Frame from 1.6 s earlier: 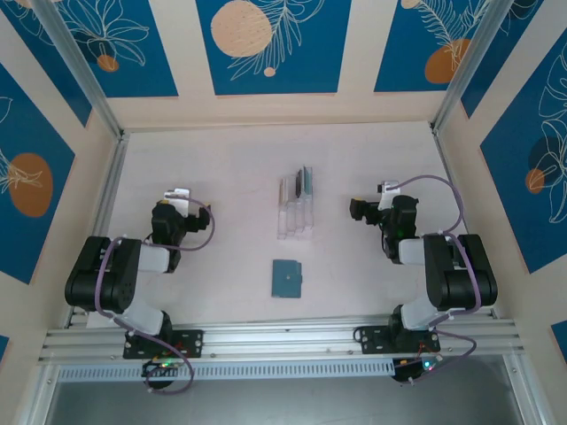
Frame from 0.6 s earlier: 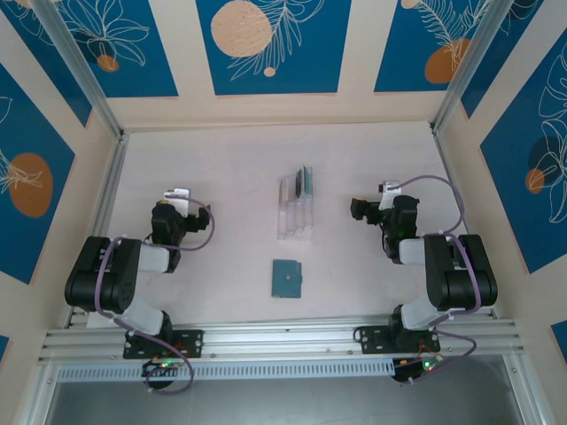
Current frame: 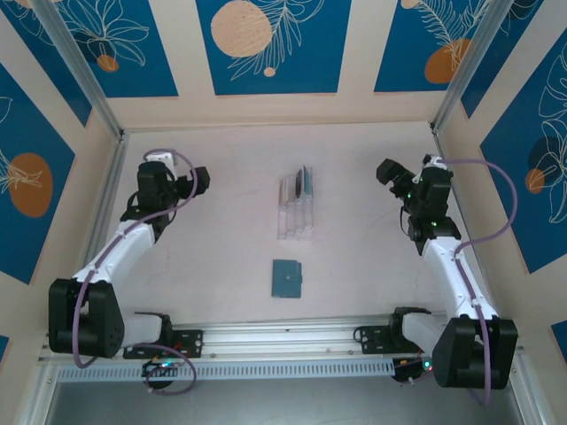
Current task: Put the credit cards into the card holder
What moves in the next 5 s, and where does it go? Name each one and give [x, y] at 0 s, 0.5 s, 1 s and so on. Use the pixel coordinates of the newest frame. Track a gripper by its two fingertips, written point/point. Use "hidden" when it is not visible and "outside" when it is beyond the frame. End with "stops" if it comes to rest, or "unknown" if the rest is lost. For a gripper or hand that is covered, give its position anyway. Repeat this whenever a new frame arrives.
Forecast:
blue card holder: [286, 279] [287, 278] [289, 278] [290, 276] [290, 272] [290, 272] [290, 269] [291, 263] [291, 258] stops
clear plastic card rack: [295, 205] [296, 202] [297, 199] [299, 197] [303, 192] stops
teal credit card: [307, 181] [307, 178] [306, 175] [306, 172] stops
robot's left gripper: [175, 178]/[203, 171] [254, 239]/[261, 239] [277, 270]/[280, 270] [278, 267]/[279, 267] [278, 265]/[281, 264] [271, 266]/[278, 266] [273, 268]/[278, 268] [273, 259]/[276, 259] stops
robot's right gripper: [386, 164]/[411, 180] [320, 228]/[332, 230] [297, 264]/[303, 265] [302, 249]/[310, 250] [305, 237]/[314, 238] [299, 265]/[309, 265] [295, 261]/[303, 262] [291, 251]/[302, 250] [286, 248]/[294, 246] [286, 255]/[296, 253] [290, 255]/[296, 253]

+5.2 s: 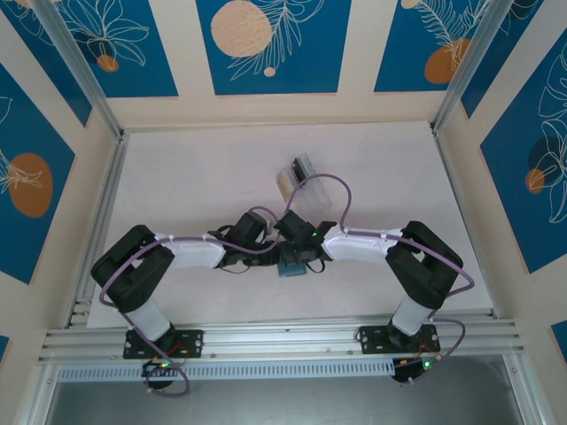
robot's right gripper: [292, 254]/[293, 253] [308, 247]/[308, 247] [324, 255]/[333, 256] [293, 242]/[302, 242] [295, 253]/[304, 254] [294, 257]/[301, 257] [293, 253]/[298, 253] [295, 256]/[301, 255] [298, 255]/[301, 255] [288, 252]/[293, 253] [290, 251]/[290, 251]

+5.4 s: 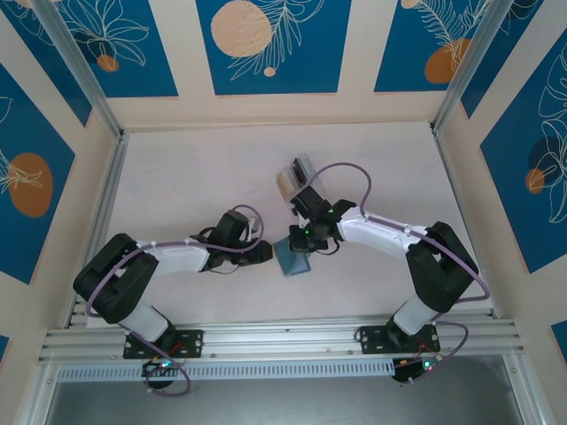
blue card holder: [291, 256] [280, 260] [272, 260] [266, 258] [261, 256] [264, 255] [270, 255] [274, 254] [276, 254] [276, 254] [282, 253]
robot's left gripper: [266, 255]/[272, 254] [258, 254]/[261, 253] [252, 255]/[254, 254] [246, 256]/[249, 254] [219, 261]/[226, 253] [211, 256]/[220, 247] [232, 245]/[236, 242] [250, 246]/[250, 246] [252, 247]/[252, 247] [250, 248]/[250, 248] [262, 238]/[263, 238]
robot's right gripper: [294, 248]/[294, 248] [272, 250]/[273, 250] [262, 252]/[262, 252] [248, 255]/[248, 255] [240, 255]/[240, 255] [237, 265]/[245, 263] [241, 261]/[252, 261] [249, 260]/[255, 261] [260, 240]/[266, 240] [283, 249]/[288, 248] [290, 263]/[297, 263]

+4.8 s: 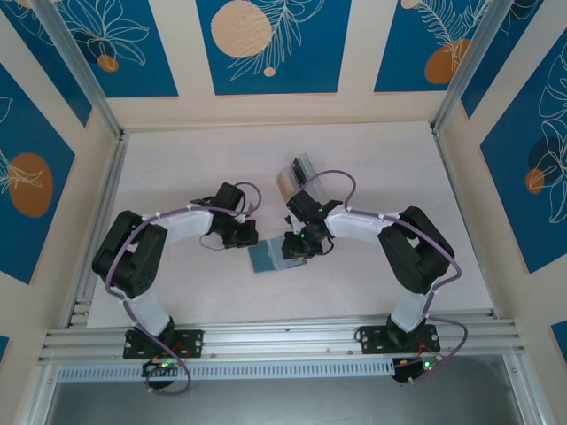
blue card holder: [277, 253] [288, 254] [299, 254] [294, 256] [288, 258] stops
robot's left gripper: [257, 244]/[257, 244] [264, 234]/[267, 234] [268, 247]/[271, 247] [267, 235]/[271, 234] [260, 232]/[264, 231] [264, 242]/[267, 241] [265, 251]/[269, 250] [267, 267]/[270, 267] stops
robot's right gripper: [287, 258]/[293, 258] [291, 258]/[300, 257] [291, 241]/[296, 240] [284, 260]/[288, 260] [267, 258]/[271, 259] [271, 247]/[276, 248] [287, 250]/[293, 250] [298, 253]/[309, 251] [296, 248]/[308, 244] [291, 244]/[301, 241] [294, 251]/[304, 247]

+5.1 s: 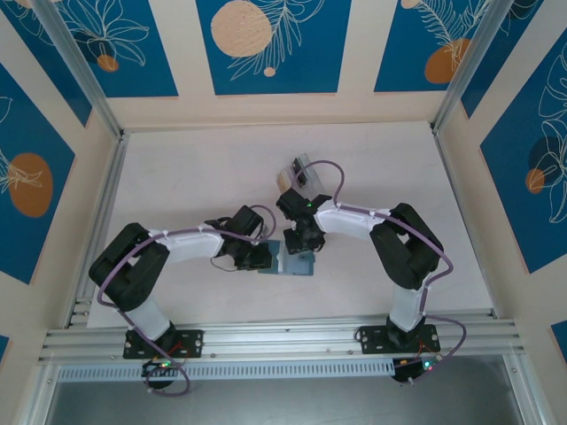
robot's right gripper: [294, 250]/[303, 248] [298, 251]/[298, 251] [287, 247]/[287, 247] [298, 244]/[306, 242] [299, 248]/[311, 245] [300, 248]/[301, 248] [291, 245]/[291, 245] [281, 251]/[293, 252] [288, 265]/[304, 267] [283, 260]/[298, 262] [271, 254]/[286, 256]

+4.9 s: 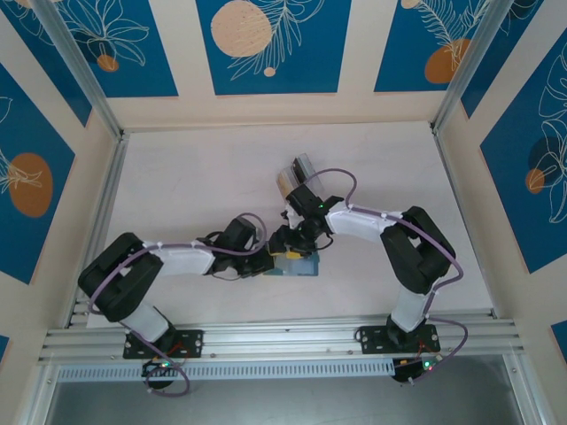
teal credit card: [305, 167] [305, 167] [305, 167] hidden [305, 167] [305, 167] [305, 167] [305, 167] [308, 166] [310, 166] [316, 171]
robot's left gripper: [271, 267]/[274, 266] [248, 264]/[253, 260] [243, 255]/[248, 251] [239, 241]/[246, 237] [251, 225]/[258, 222] [258, 221]/[265, 218] [261, 214]/[267, 210] [262, 211]/[268, 208] [267, 205]/[273, 202] [286, 185]/[290, 182] [307, 172]/[307, 172]
robot's right gripper: [272, 254]/[287, 256] [268, 253]/[283, 256] [264, 256]/[280, 255] [269, 230]/[288, 229] [305, 157]/[317, 158] [298, 161]/[309, 161] [296, 164]/[305, 164] [300, 164]/[304, 164] [308, 161]/[310, 161] [313, 161]/[313, 161] [321, 168]/[321, 168]

